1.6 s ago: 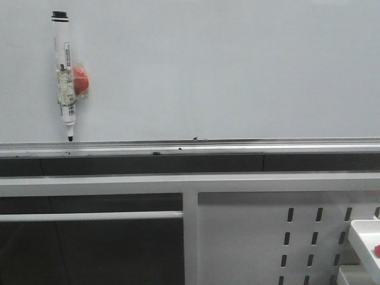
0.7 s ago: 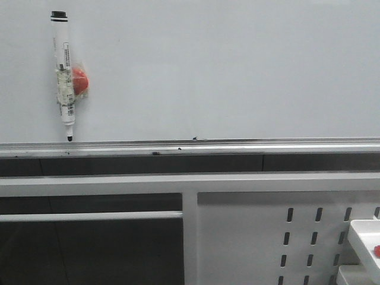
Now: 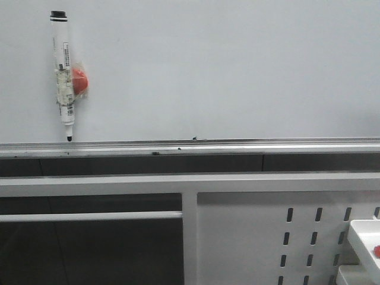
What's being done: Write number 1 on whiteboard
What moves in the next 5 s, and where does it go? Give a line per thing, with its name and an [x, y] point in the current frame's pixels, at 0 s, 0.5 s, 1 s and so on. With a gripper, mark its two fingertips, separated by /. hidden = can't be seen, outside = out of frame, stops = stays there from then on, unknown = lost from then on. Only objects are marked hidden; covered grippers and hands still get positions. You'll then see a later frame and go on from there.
white marker with taped red magnet: [66, 76] [66, 76] [66, 76] [66, 76] [66, 76] [64, 75] [87, 70] [144, 66] [163, 68] [159, 78] [154, 88]
left gripper: outside outside outside [55, 84]/[35, 69] [76, 99]/[52, 80] [88, 99]/[76, 108] [108, 103]/[91, 103] [142, 122]/[128, 100] [147, 133]/[136, 97] [142, 138]/[132, 103] [137, 142]/[128, 109]

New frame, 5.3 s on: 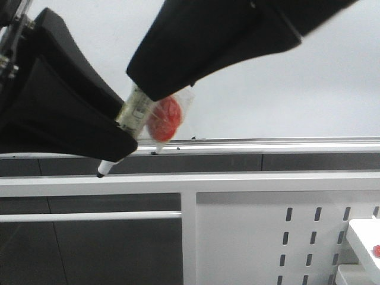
white marker with taped red magnet: [152, 94] [196, 28] hidden hidden [248, 4] [248, 17] [255, 74] [258, 110] [163, 48] hidden hidden
right gripper: [140, 86]/[163, 80] outside outside outside [249, 0]/[261, 0] [245, 13]/[258, 10] [244, 71]/[257, 57] [243, 108]/[255, 90] outside outside outside

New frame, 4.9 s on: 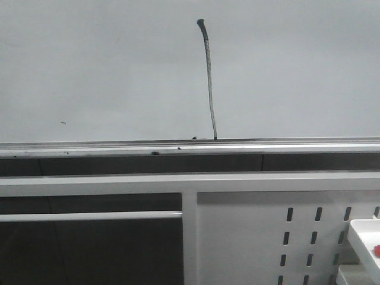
white marker with taped red magnet: hidden hidden hidden hidden hidden hidden hidden [22, 6] [76, 1] [124, 7] [121, 20]
left gripper: outside outside outside outside outside outside outside [41, 21]/[26, 20] [98, 2]/[81, 4] [148, 8]/[132, 18] [148, 17]/[135, 40]

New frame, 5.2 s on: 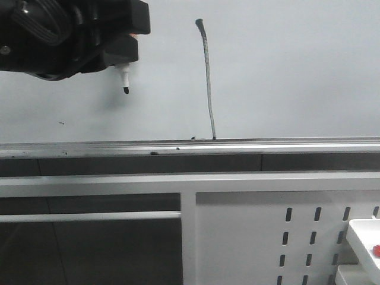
white marker with taped red magnet: [121, 26] [126, 32] [131, 38] [135, 43] stops
left gripper: [148, 20]/[137, 49] [154, 24]/[142, 56] [160, 27]/[148, 63] [164, 30]/[153, 69] [164, 29]/[153, 69] [163, 29]/[152, 69] [161, 25]/[164, 66] [87, 5]/[92, 15] outside outside outside

